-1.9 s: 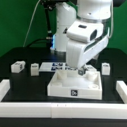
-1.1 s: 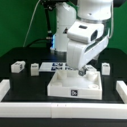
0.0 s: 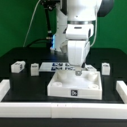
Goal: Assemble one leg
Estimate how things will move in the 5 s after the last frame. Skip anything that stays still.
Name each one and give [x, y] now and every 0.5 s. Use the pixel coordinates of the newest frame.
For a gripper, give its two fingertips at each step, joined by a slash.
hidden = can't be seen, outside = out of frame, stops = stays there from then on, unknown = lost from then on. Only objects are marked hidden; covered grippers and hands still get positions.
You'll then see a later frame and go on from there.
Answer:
white square tabletop: [75, 84] [75, 84] [75, 84] [76, 84] [76, 84] [76, 84] [82, 87] [92, 91] [94, 92] stops
gripper: [79, 75]/[81, 68] [80, 74]/[79, 68] [79, 75]/[79, 68] [77, 79]/[77, 72] [78, 76]/[78, 74] [78, 75]/[78, 75] [80, 78]/[80, 77] [89, 83]/[89, 82] [91, 84]/[91, 83] [91, 85]/[90, 82] [91, 87]/[89, 80]

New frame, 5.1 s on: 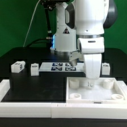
gripper: [91, 87]/[89, 80] [88, 68]/[91, 64] [86, 68]/[93, 64] [87, 66]/[104, 65] [92, 65]/[110, 65] [92, 65]/[109, 64] [96, 62]/[113, 62] [97, 65]/[113, 65] [97, 67]/[113, 68] [101, 68]/[110, 68] [102, 68]/[109, 68]

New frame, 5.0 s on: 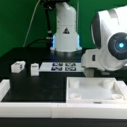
white table leg with tags: [105, 69] [104, 61] [105, 57] [105, 53] [108, 52] [113, 56] [116, 57] [118, 62] [119, 68] [119, 73] [119, 77]
gripper: [102, 68]/[109, 68] [101, 60]/[108, 60] [103, 55]/[111, 55] [100, 52]/[108, 52] [104, 52]/[112, 51] [107, 56]/[116, 55] [110, 56]/[119, 55] [111, 61]/[121, 59] [113, 68]/[123, 67] [110, 70]/[120, 69] [112, 78]/[122, 77]

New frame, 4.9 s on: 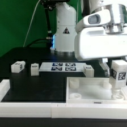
white table leg with tags: [119, 77] [119, 79] [119, 81] [119, 82] [119, 84] [118, 85] stops
gripper: [112, 76]/[122, 75] [111, 81]/[121, 80] [114, 79]/[124, 78] [112, 84]/[122, 83] [112, 84]/[121, 84] [106, 85]/[126, 83] [106, 83]/outside [107, 75]/outside [109, 75]/outside [110, 79]/outside [116, 80]/[126, 78]

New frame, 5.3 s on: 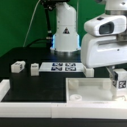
gripper: [116, 80]/outside [113, 80]/[124, 82] [113, 79]/[122, 83] [108, 79]/outside [106, 82]/outside [107, 82]/outside [115, 81]/[126, 82] [113, 81]/[123, 84] [112, 80]/[121, 85] [111, 80]/outside [107, 82]/outside

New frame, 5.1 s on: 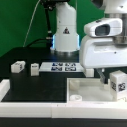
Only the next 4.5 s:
gripper: [107, 83]/outside [112, 83]/outside [114, 83]/[126, 83] [115, 82]/[125, 85] [116, 81]/[124, 85] [110, 80]/outside [109, 82]/outside [109, 83]/outside [114, 83]/[126, 84] [113, 83]/[123, 86]

